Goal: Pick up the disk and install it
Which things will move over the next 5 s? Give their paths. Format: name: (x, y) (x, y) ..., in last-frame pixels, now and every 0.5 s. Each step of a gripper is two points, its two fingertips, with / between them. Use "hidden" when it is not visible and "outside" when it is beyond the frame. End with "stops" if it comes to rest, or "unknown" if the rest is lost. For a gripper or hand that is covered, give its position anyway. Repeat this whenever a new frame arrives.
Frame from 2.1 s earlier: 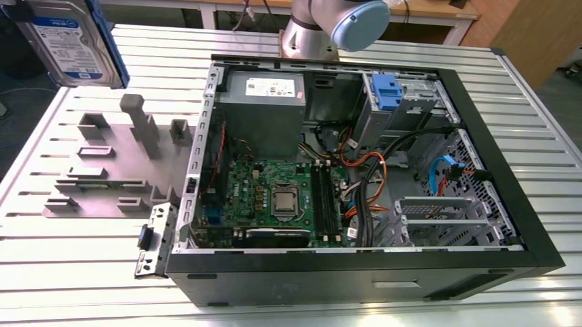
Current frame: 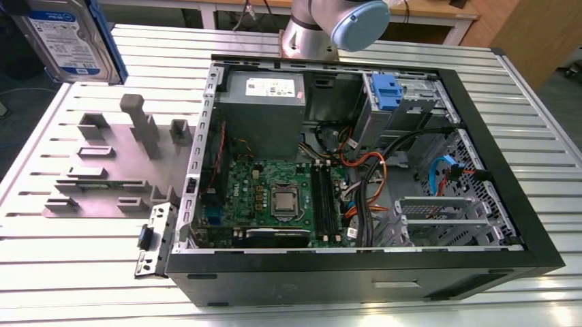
hard disk in blue caddy: (72, 37) (71, 36) (70, 34) (70, 32) (69, 30) (68, 28) (67, 25) (65, 22) (64, 19) (63, 17) (62, 14)
gripper: (32, 3)/(22, 14) (31, 2)/(21, 12) outside/(19, 10) outside/(18, 8) outside/(16, 5) outside/(14, 2) outside outside outside outside outside

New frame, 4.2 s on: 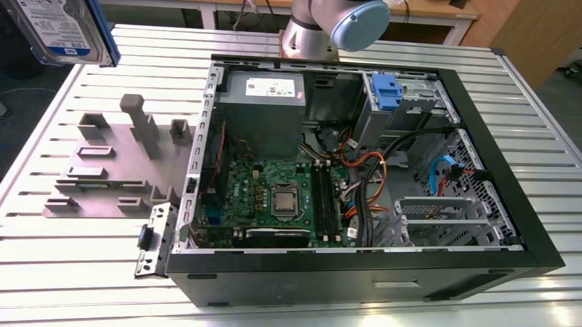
hard disk in blue caddy: (64, 18) (63, 15) (62, 13) (61, 11) (60, 9) (60, 8) (59, 6) stops

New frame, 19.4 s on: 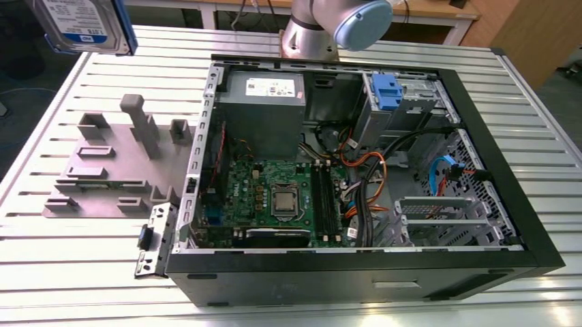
hard disk in blue caddy: (82, 5) (83, 5) (84, 5) (86, 6) (88, 6) (91, 6) (93, 6) (94, 6) (95, 6) stops

